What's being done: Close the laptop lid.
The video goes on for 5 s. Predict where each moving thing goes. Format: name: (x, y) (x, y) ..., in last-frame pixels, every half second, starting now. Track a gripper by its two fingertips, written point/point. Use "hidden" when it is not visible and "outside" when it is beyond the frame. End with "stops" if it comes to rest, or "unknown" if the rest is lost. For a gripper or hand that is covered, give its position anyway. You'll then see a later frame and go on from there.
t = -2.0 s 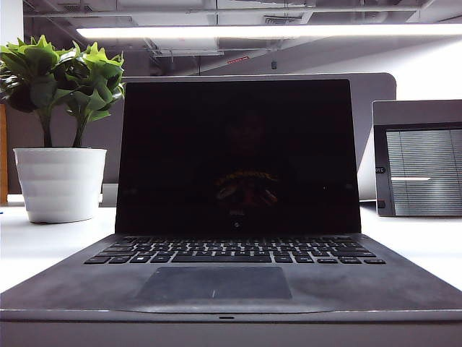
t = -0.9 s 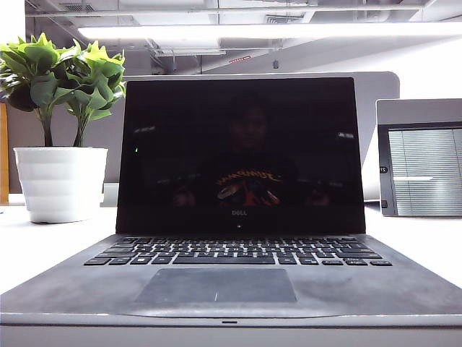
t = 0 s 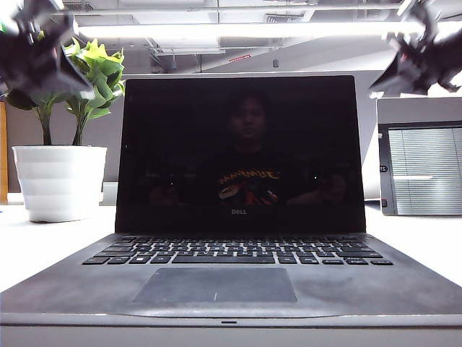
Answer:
Dell laptop lid: (240, 155) (240, 155) (241, 154) (241, 154) (241, 152) (240, 149) (240, 145) (239, 144) (238, 144) (236, 165) (234, 192)
robot's left gripper: (88, 84)/(88, 84) (106, 120)/(106, 120) (136, 112)/(136, 112) (148, 112)/(148, 112) (134, 105)/(134, 105) (136, 97)/(136, 97) (141, 115)/(141, 115) (135, 133)/(135, 133) (121, 135)/(121, 135) (127, 142)/(127, 142) (120, 161)/(120, 161)
robot's right gripper: (365, 89)/(365, 89) (343, 114)/(343, 114) (341, 111)/(341, 111) (337, 106)/(337, 106) (335, 104)/(335, 104) (336, 103)/(336, 103) (337, 111)/(337, 111) (337, 120)/(337, 120) (345, 140)/(345, 140) (355, 171)/(355, 171) (362, 189)/(362, 189)

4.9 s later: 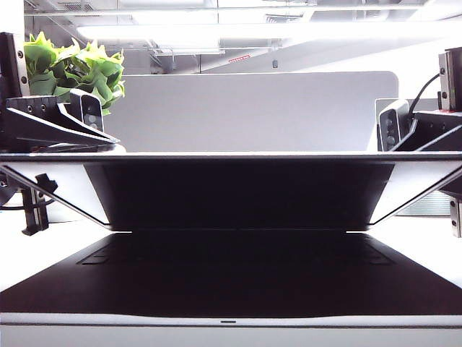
Dell laptop lid: (234, 187) (233, 211) (233, 252) (233, 265) stops
robot's left gripper: (121, 158)/(121, 158) (120, 177)/(120, 177) (122, 202)/(122, 202) (131, 182)/(131, 182) (162, 24)/(162, 24) outside outside outside outside stops
robot's right gripper: (364, 188)/(364, 188) (363, 211)/(363, 211) (369, 245)/(369, 245) (349, 203)/(349, 203) (309, 36)/(309, 36) outside outside outside stops

